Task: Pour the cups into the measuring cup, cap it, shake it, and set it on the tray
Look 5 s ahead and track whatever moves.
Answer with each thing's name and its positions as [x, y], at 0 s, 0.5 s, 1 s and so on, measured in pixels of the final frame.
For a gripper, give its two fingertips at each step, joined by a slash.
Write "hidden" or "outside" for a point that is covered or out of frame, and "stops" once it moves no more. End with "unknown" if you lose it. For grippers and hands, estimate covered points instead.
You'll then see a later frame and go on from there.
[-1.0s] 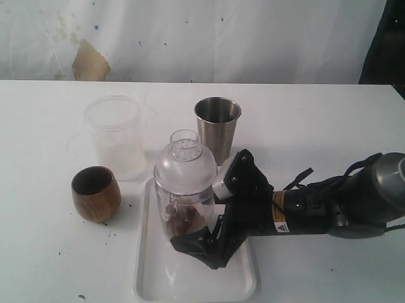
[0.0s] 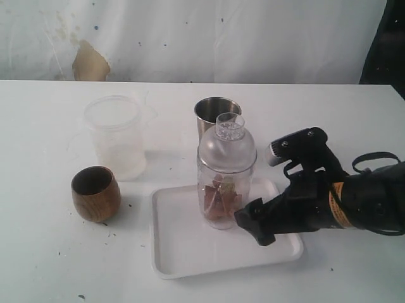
robot's right gripper: [236, 218]/[284, 196] [317, 210]/[383, 205] [383, 179]/outside outside outside outside outside outside [383, 213]/outside [397, 200]/outside [385, 252]/outside

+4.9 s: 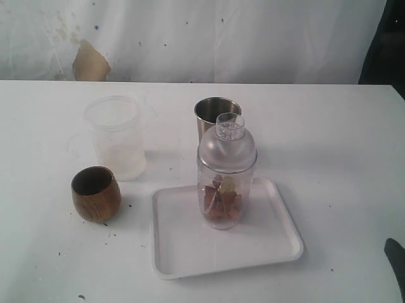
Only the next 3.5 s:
robot's right gripper: [387, 247]/outside [383, 252]/outside outside stops

